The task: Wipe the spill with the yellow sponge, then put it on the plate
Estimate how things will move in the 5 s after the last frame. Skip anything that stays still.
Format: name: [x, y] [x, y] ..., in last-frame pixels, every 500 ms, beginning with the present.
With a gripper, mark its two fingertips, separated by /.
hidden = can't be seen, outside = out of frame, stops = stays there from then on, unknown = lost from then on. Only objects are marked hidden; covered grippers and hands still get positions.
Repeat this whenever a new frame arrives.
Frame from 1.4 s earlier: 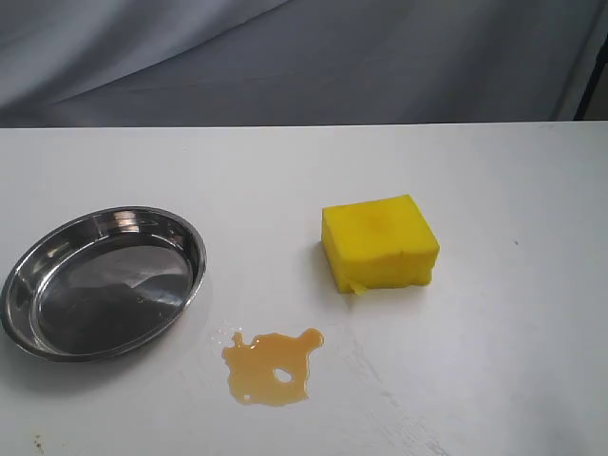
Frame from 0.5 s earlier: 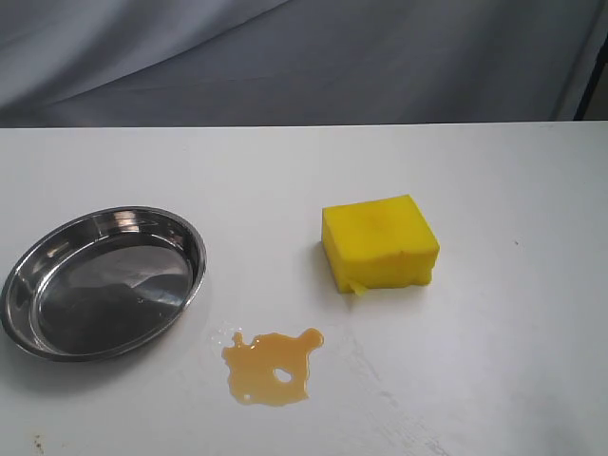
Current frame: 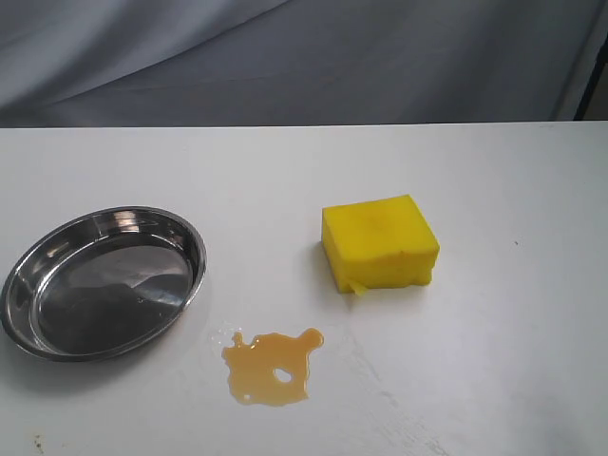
robot's right gripper: outside outside outside outside outside outside [476, 77]/[476, 77] [389, 155]/[389, 155] [370, 157]/[370, 157] [405, 164]/[433, 150] [391, 222]/[461, 187]

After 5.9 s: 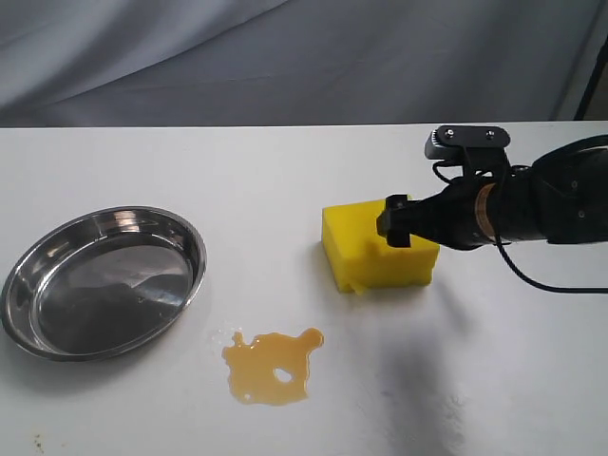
yellow sponge: [379, 243] [379, 243] [368, 246] [370, 241] [366, 214] [367, 213] [367, 214] [347, 227] [321, 244] [306, 256] [306, 258]
robot's right gripper: [380, 227]/[453, 225] [396, 226]/[440, 226] [396, 236]/[402, 236] [398, 227]/[400, 228] [395, 201]/[397, 201] [395, 200]/[397, 200] [395, 200]/[397, 200] [391, 200]/[392, 200] [351, 211]/[353, 211] [339, 243]/[340, 243] [339, 245]/[340, 245]

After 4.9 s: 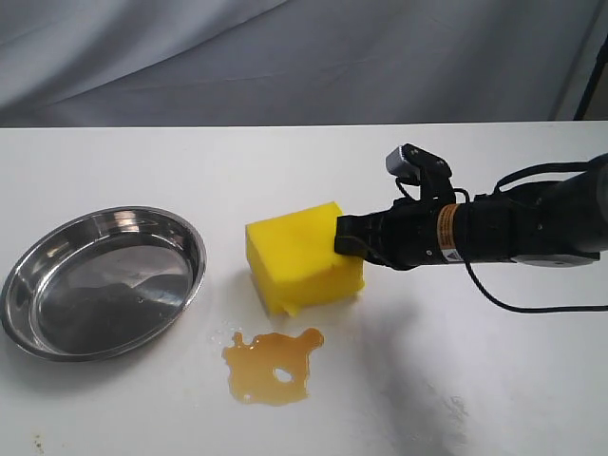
yellow sponge: [305, 258] [308, 256] [313, 256] [290, 280] [260, 319] [254, 333] [253, 314] [254, 322] [260, 350] [265, 344] [265, 312]
robot's right gripper: [338, 244]/[340, 244] [342, 243]/[344, 243] [348, 246]/[349, 246] [327, 260]/[329, 259] [298, 313]/[300, 312] [290, 323]/[291, 322] [282, 274]/[283, 273] [285, 290]/[286, 290] [291, 324]/[293, 323] [302, 314]/[303, 314] [297, 270]/[298, 270]

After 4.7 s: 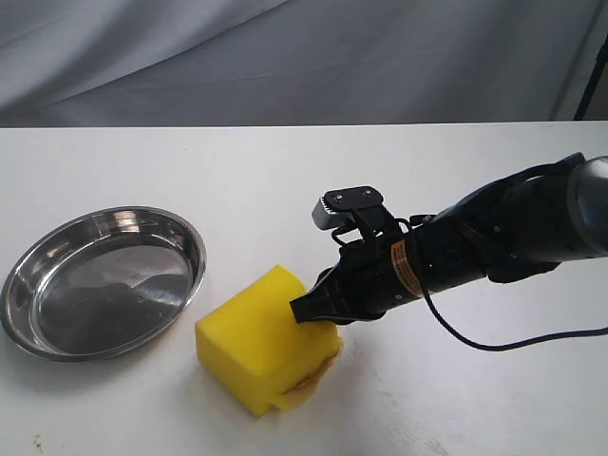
yellow sponge: [268, 340] [262, 294] [258, 329] [254, 364] [257, 378] [284, 335] [281, 338] [278, 349] [274, 360] [265, 371] [254, 383]
robot's right gripper: [303, 311]/[304, 311] [297, 264]/[298, 263] [320, 331]/[321, 330] [302, 352]/[304, 352] [298, 356]/[299, 355] [322, 327]/[323, 326] [304, 315]/[306, 314] [285, 327]/[325, 297] [255, 360]/[287, 309] [270, 342]/[273, 338] [245, 376]/[246, 374]

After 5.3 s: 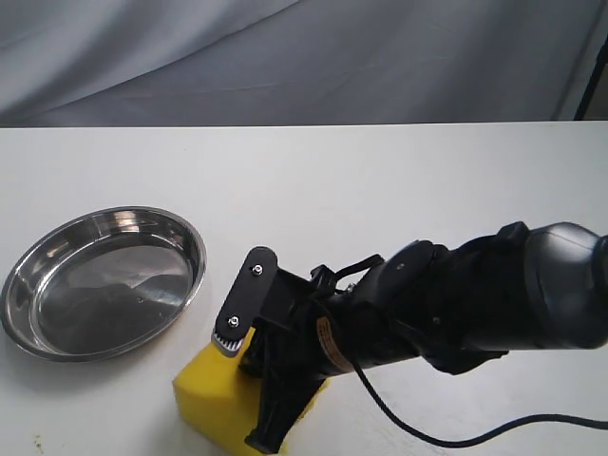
yellow sponge: [249, 390] [281, 344] [283, 339] [277, 345] [269, 354] [257, 368] [245, 383] [249, 385] [204, 454] [230, 405] [210, 428]
robot's right gripper: [248, 370]/[249, 368] [292, 312]/[293, 310] [239, 383]/[240, 381] [239, 377]/[240, 375] [241, 374]/[242, 372] outside [243, 361]/[244, 359] [236, 385]/[236, 384] outside [250, 364]/[251, 363] [200, 453]/[200, 451]

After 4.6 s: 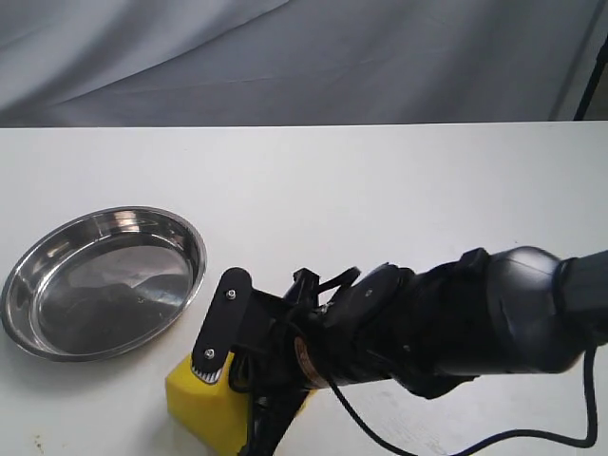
yellow sponge: [237, 392] [204, 437] [207, 431] [236, 392] [264, 353] [280, 339] [260, 371] [201, 435] [168, 437] [136, 439] [103, 441]
robot's right gripper: [244, 379]/[244, 378] outside [132, 454]/[133, 453] [196, 376]/[197, 374] [282, 325]/[283, 324] [303, 325]/[303, 323] [271, 385]/[272, 384] outside outside outside outside

